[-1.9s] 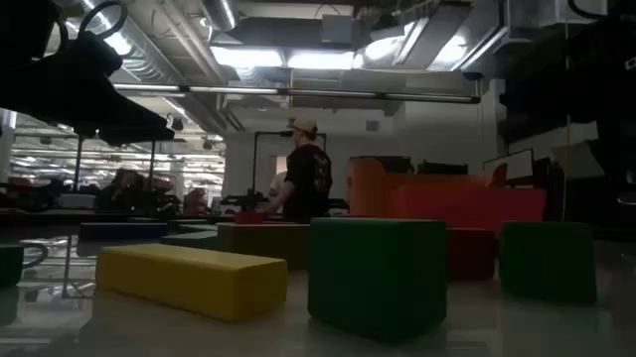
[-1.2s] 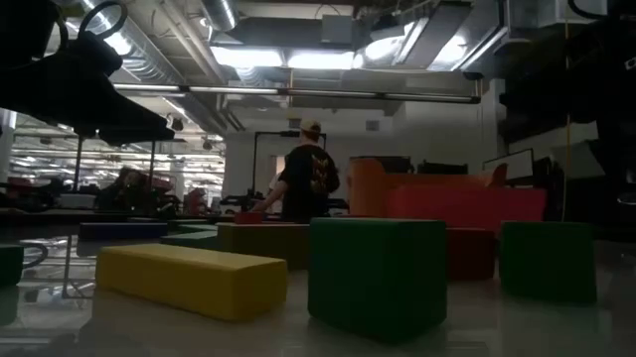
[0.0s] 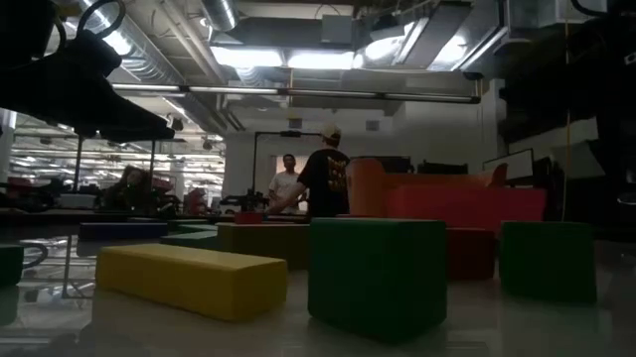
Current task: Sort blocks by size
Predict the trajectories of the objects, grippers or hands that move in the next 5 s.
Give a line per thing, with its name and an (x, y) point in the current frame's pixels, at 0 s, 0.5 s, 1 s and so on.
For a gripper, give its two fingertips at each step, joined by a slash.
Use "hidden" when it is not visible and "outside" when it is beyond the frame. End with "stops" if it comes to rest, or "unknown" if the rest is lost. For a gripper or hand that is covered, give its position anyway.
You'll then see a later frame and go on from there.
flat red block: hidden hidden hidden hidden hidden hidden hidden hidden hidden (503, 225) (483, 210)
robot's right gripper: (520, 77)/(506, 88) (552, 2)/(528, 21) (552, 26)/(521, 47) (564, 87)/(531, 107) (539, 93)/(510, 113) (533, 120)/(505, 139) (612, 179)/(536, 198) (623, 233)/(544, 232) (596, 266)/(532, 257) (560, 247)/(537, 247) (528, 162)/(506, 164)

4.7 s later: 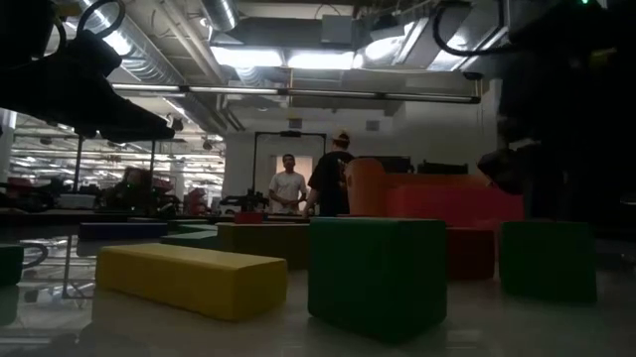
flat red block: (503, 225) (470, 200) (438, 176) (411, 156) hidden hidden hidden hidden hidden hidden hidden
dark green block: (187, 225) (187, 225) (187, 225) (187, 225) (187, 225) (187, 225) (187, 225) (211, 206) (288, 142) hidden hidden
robot's left gripper: (174, 136)/(166, 129) (178, 122)/(172, 109) (183, 90)/(179, 77) (190, 98)/(194, 86) (198, 147)/(212, 141) (192, 206)/(210, 207) (183, 226)/(202, 230) (205, 221)/(211, 221) (309, 134)/(314, 129) (374, 128)/(380, 123) (382, 140)/(394, 136)
robot's right gripper: (562, 226)/(536, 228) (486, 120)/(470, 119) (440, 130)/(437, 126) (433, 159)/(432, 156) (439, 171)/(437, 162) (437, 147)/(436, 142) (441, 144)/(438, 140) (458, 132)/(454, 131) (459, 85)/(453, 97) (457, 77)/(450, 92) (457, 78)/(450, 92)

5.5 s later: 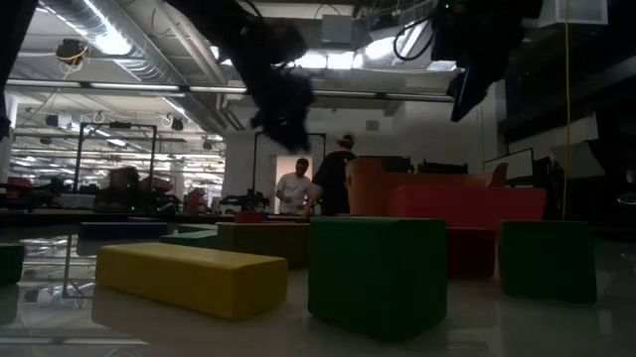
small blue block: hidden hidden hidden hidden (298, 172) (379, 115) (422, 131) (424, 166) hidden hidden hidden
green cube: (548, 261) (548, 261) (548, 261) (548, 261) (548, 261) (548, 261) (548, 261) (548, 261) (548, 261) (548, 261) (533, 258)
robot's left gripper: (292, 156)/(302, 155) (252, 194)/(263, 195) (252, 208)/(263, 211) (257, 221)/(264, 223) (285, 179)/(291, 175) (395, 91)/(399, 81) (430, 130)/(440, 124) (420, 146)/(435, 138) (408, 127)/(421, 120) (389, 115)/(396, 106) (385, 118)/(390, 108)
robot's right gripper: (465, 102)/(457, 116) (454, 102)/(447, 115) (454, 102)/(447, 115) (480, 105)/(473, 121) (535, 81)/(518, 100) outside/(616, 53) outside outside/(613, 65) outside/(579, 149) (567, 177)/(525, 191) (535, 269)/(507, 258)

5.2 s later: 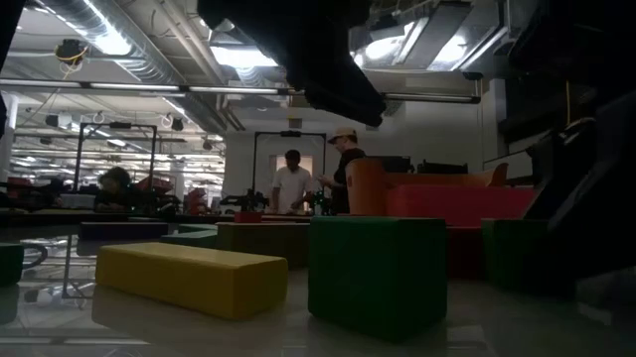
green cube: (526, 256) (487, 168) (450, 152) (441, 176) hidden hidden hidden hidden hidden hidden hidden
small red cube: (247, 222) (247, 222) (247, 222) (247, 222) (248, 222) (249, 222) (249, 222) (257, 223) (265, 224) stops
robot's left gripper: (377, 122)/(378, 113) (337, 136)/(328, 125) (307, 163)/(306, 155) (267, 186)/(273, 185) (244, 191)/(252, 192) (242, 208)/(250, 210) (246, 214)/(252, 216) (267, 198)/(267, 198) (267, 194)/(272, 193) (254, 207)/(265, 206) (264, 224)/(276, 224)
robot's right gripper: (515, 263)/(500, 256) (482, 138)/(477, 139) (441, 153)/(444, 144) (443, 179)/(446, 173) (447, 186)/(452, 179) (465, 190)/(468, 181) (458, 158)/(463, 155) (493, 90)/(486, 102) (530, 60)/(508, 81) (538, 53)/(513, 76) (537, 53)/(512, 75)

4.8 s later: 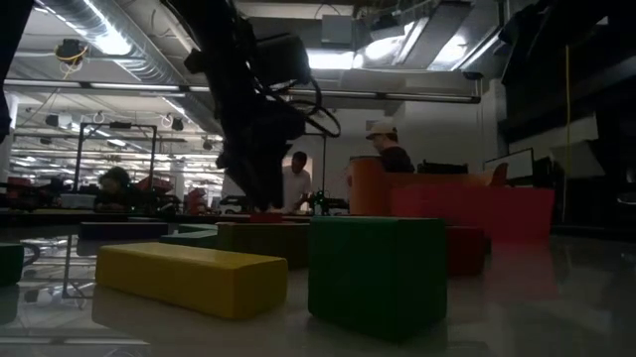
small red cube: (265, 224) (271, 218) (320, 177) (413, 110) hidden hidden hidden hidden hidden hidden hidden
flat dark purple block: (462, 245) (462, 245) (462, 245) (462, 245) (462, 245) (462, 245) (462, 245) (463, 245) (446, 219) (408, 161) (405, 147)
robot's left gripper: (267, 211)/(279, 209) (265, 230)/(274, 231) (326, 181)/(333, 175) (424, 131)/(432, 123) (417, 162)/(431, 157) (361, 117)/(370, 109) (315, 132)/(320, 126) (307, 133)/(309, 128) (247, 155)/(247, 153) (204, 153)/(204, 152) (198, 122)/(198, 122)
robot's right gripper: (538, 53)/(513, 76) (537, 52)/(512, 75) (532, 77)/(505, 95) (529, 95)/(503, 110) (523, 90)/(496, 105) (484, 151)/(447, 146) (453, 224)/(425, 214) (467, 257)/(436, 248) (444, 230)/(431, 226) (408, 151)/(400, 147) (416, 143)/(412, 139)

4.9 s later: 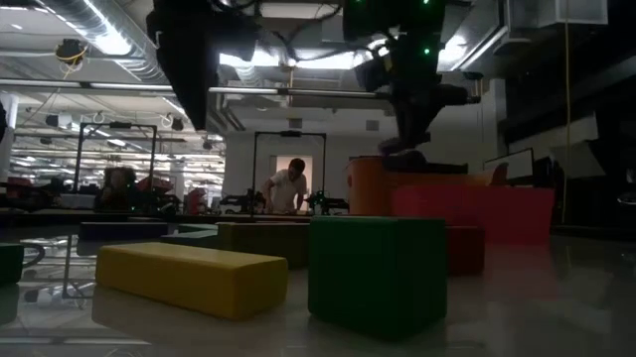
flat dark purple block: (404, 143) (407, 164) hidden hidden hidden hidden hidden hidden hidden hidden hidden
flat dark purple block: (147, 221) (147, 221) (147, 221) (147, 221) (147, 221) (152, 221) (159, 221) (249, 179) (357, 125) (364, 142) hidden
robot's left gripper: (200, 128)/(200, 128) (181, 122)/(181, 122) (179, 131)/(171, 132) (186, 149)/(173, 148) (157, 193)/(138, 191) (154, 224)/(134, 227) (160, 224)/(154, 226) (275, 168)/(275, 167) (369, 119)/(372, 118) (363, 128)/(372, 128) (363, 105)/(373, 101)
robot's right gripper: (415, 141)/(409, 137) (429, 154)/(425, 149) (440, 158)/(437, 152) (456, 115)/(453, 115) (490, 84)/(487, 91) (530, 69)/(529, 82) (511, 58)/(504, 78) (503, 77)/(493, 97) (488, 82)/(477, 101) (475, 71)/(459, 92) (466, 98)/(443, 114)

